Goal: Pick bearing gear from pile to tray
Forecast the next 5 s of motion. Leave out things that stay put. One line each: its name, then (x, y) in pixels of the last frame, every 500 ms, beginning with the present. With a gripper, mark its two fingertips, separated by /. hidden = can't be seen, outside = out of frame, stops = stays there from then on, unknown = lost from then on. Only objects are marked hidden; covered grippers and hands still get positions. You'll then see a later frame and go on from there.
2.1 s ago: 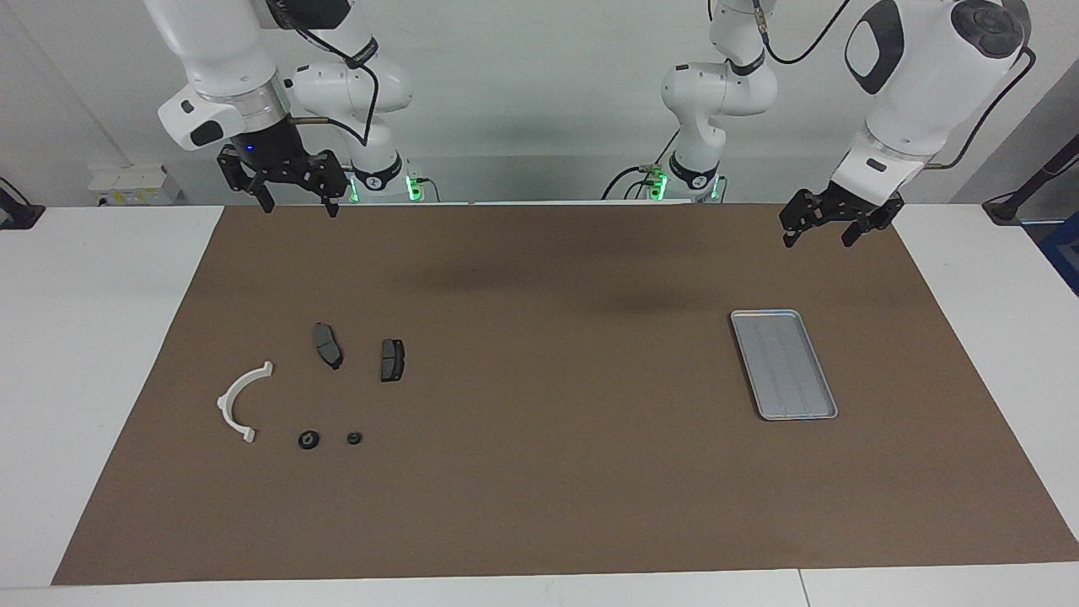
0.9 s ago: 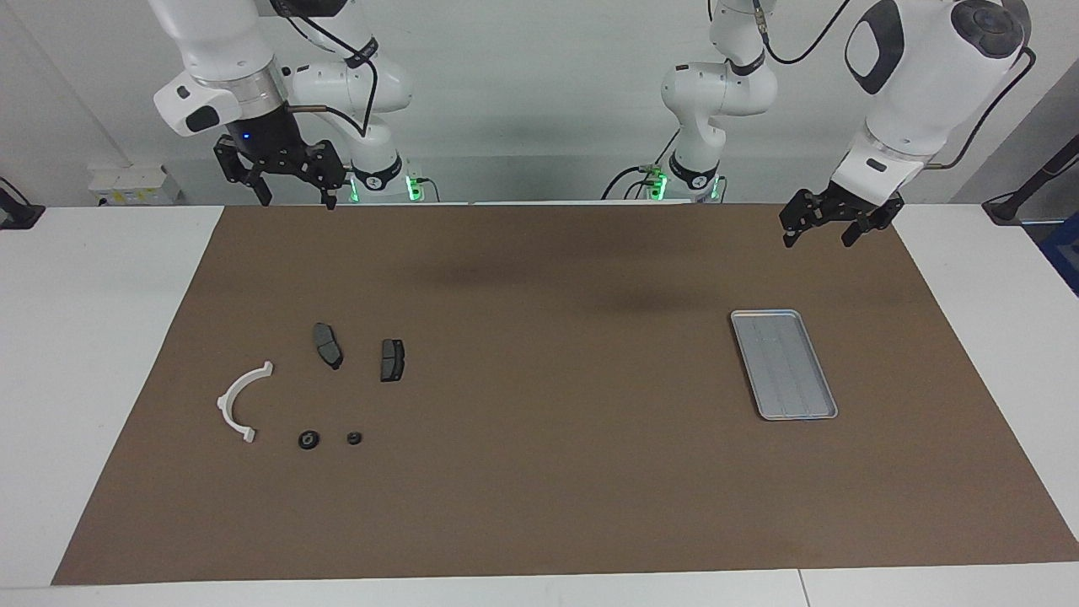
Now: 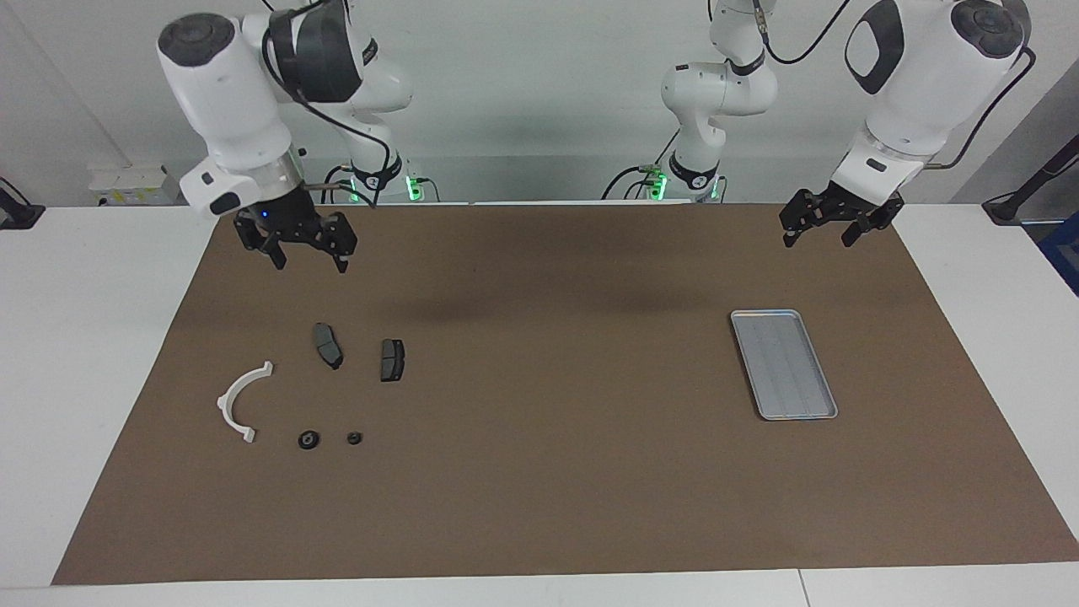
small black bearing gear: (354, 438) (354, 438) (354, 438) (354, 438) (354, 438) (354, 437) (353, 432) (361, 368) (501, 308) (569, 315) (590, 346)
robot's right gripper: (284, 264)/(341, 267) (310, 365)/(361, 371) (317, 413)/(363, 425) (325, 434)/(365, 448) (332, 434)/(366, 449) (347, 442)/(358, 447) (344, 433)/(355, 438) (349, 366)/(362, 370) (493, 302)/(504, 308) (559, 311)/(569, 318) (581, 346)/(590, 352)

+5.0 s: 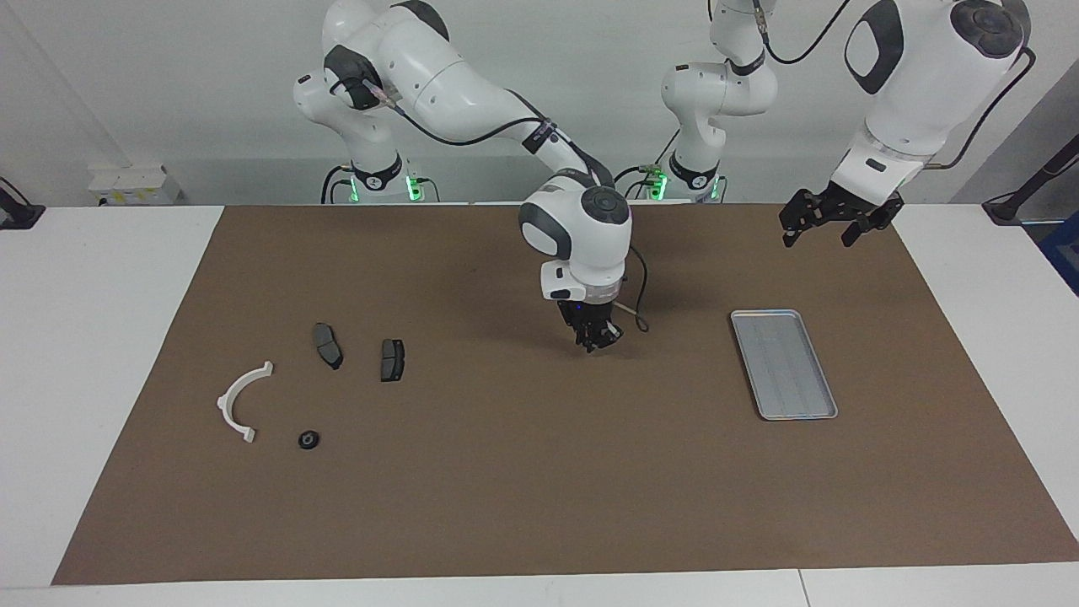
small black bearing gear: (590, 346) (590, 352) (590, 352) (590, 352) (590, 352) (590, 352) (590, 352) (590, 352) (605, 348) (792, 328) (805, 332)
large black bearing gear: (308, 440) (308, 440) (308, 440) (308, 440) (308, 440) (308, 440) (309, 440) (312, 441) (318, 425) (402, 340) (526, 326)
robot's left gripper: (792, 243)/(846, 242) (791, 243)/(845, 242) (795, 239)/(848, 236) (758, 247)/(811, 244) (626, 332)/(672, 325) (587, 365)/(631, 356) (569, 361)/(611, 352) (570, 360)/(606, 353) (598, 355)/(609, 353) (805, 328)/(818, 328) (791, 338)/(803, 339)
robot's right gripper: (580, 344)/(589, 351) (585, 354)/(594, 360) (570, 352)/(592, 367) (453, 350)/(497, 374) (293, 398)/(345, 409) (278, 420)/(325, 433) (292, 436)/(334, 450) (304, 443)/(320, 448) (303, 425)/(319, 430) (383, 332)/(401, 340) (535, 302)/(550, 312)

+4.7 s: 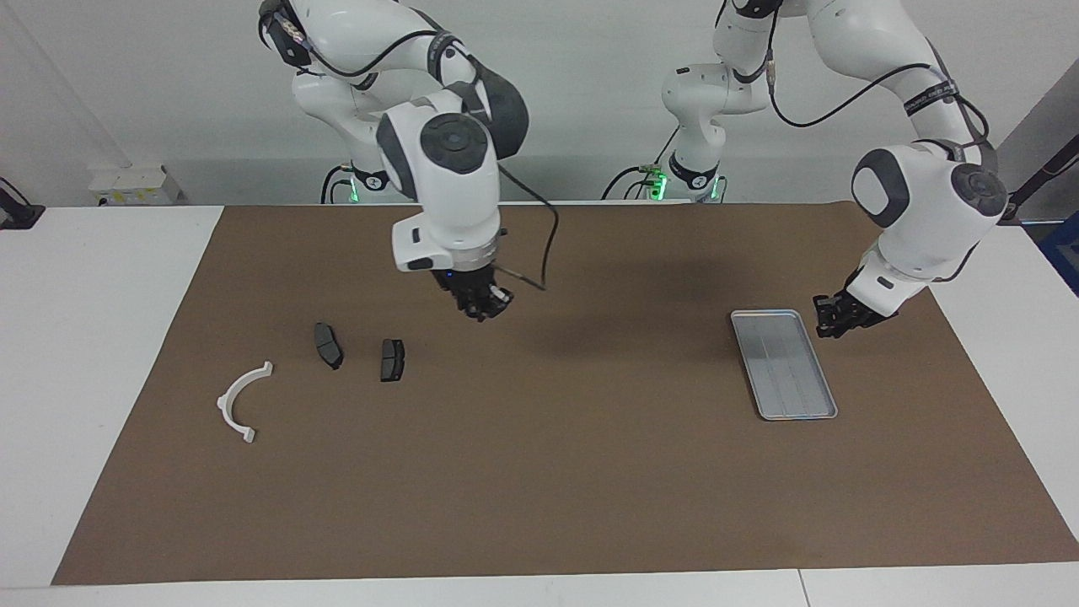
small black bearing gear: (823, 329) (795, 334) (780, 338) stops
large black bearing gear: (480, 314) (552, 334) (585, 360) stops
robot's left gripper: (822, 333)/(835, 333) (788, 339)/(799, 340) (781, 342)/(792, 343) (775, 345)/(786, 346) (762, 342)/(796, 343) (677, 323)/(725, 317) (569, 344)/(614, 337) (570, 370)/(614, 362) (567, 372)/(610, 365) (562, 374)/(605, 366) (576, 373)/(594, 370)
robot's right gripper: (460, 309)/(477, 319) (551, 317)/(565, 327) (574, 360)/(587, 370) (575, 366)/(588, 375) (531, 349)/(565, 379) (418, 337)/(464, 360) (299, 350)/(356, 357) (280, 351)/(338, 356) (242, 310)/(304, 312) (236, 215)/(300, 216) (245, 203)/(308, 205)

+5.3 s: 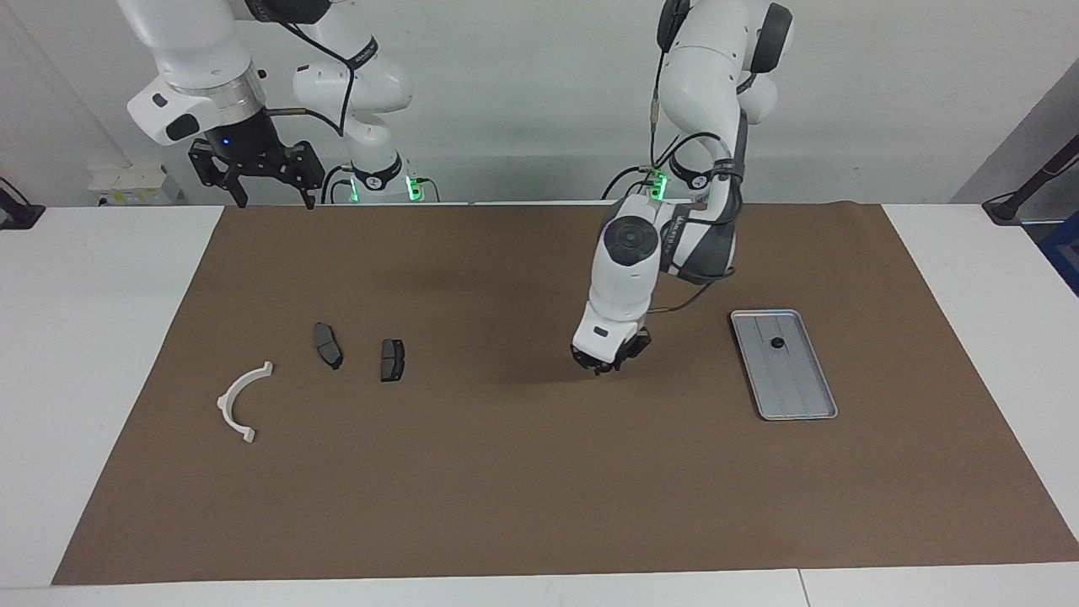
large black bearing gear: (597, 366) (780, 354) (805, 362) (790, 370) stops
robot's left gripper: (595, 372)/(611, 368) (806, 349)/(825, 348) (798, 371)/(815, 371) (789, 375)/(806, 375) (783, 377)/(800, 377) (781, 378)/(798, 377) (772, 377)/(799, 377) (788, 345)/(838, 343) (823, 226)/(876, 221) (788, 234)/(841, 232) (784, 233)/(837, 231)

